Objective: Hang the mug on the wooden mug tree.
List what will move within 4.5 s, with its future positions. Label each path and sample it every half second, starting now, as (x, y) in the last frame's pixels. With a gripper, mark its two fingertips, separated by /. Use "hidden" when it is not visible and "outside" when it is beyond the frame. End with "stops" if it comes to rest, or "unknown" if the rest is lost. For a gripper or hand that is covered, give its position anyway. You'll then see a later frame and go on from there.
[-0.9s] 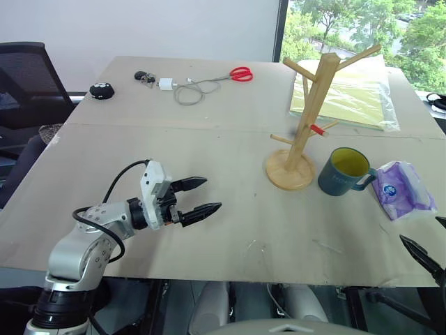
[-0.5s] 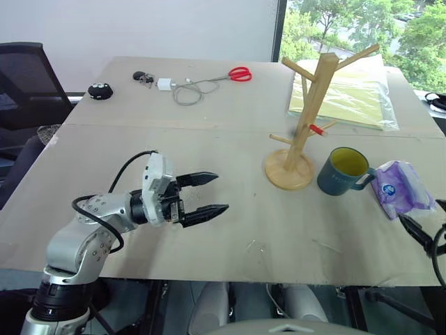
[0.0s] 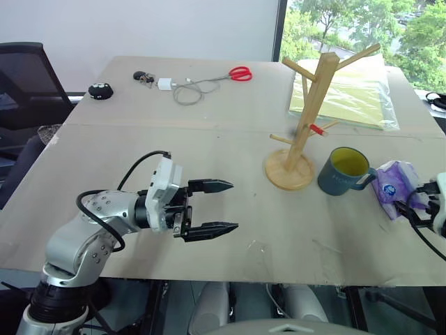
teal mug with yellow interior: (346, 172) (346, 172) (346, 172) (346, 172) (346, 172) (343, 170) (345, 170) (341, 174) (319, 161) (305, 147)
purple tissue pack: (403, 190) (411, 191) (427, 177) (430, 174) stops
left gripper: (233, 186)/(238, 225) (233, 182)/(242, 221) (242, 172)/(250, 210) (239, 173)/(246, 209) (237, 173)/(244, 208) (235, 172)/(244, 206) (235, 171)/(243, 205) (231, 167)/(238, 201) (225, 159)/(232, 192) (224, 155)/(232, 188)
right gripper: (394, 202)/(419, 188) (409, 203)/(422, 188) (418, 182)/(430, 166) (389, 190)/(418, 180) (362, 186)/(386, 180) (352, 183)/(369, 176) (356, 179)/(365, 174) (363, 179)/(370, 171) (343, 162)/(351, 153) (328, 147)/(335, 137)

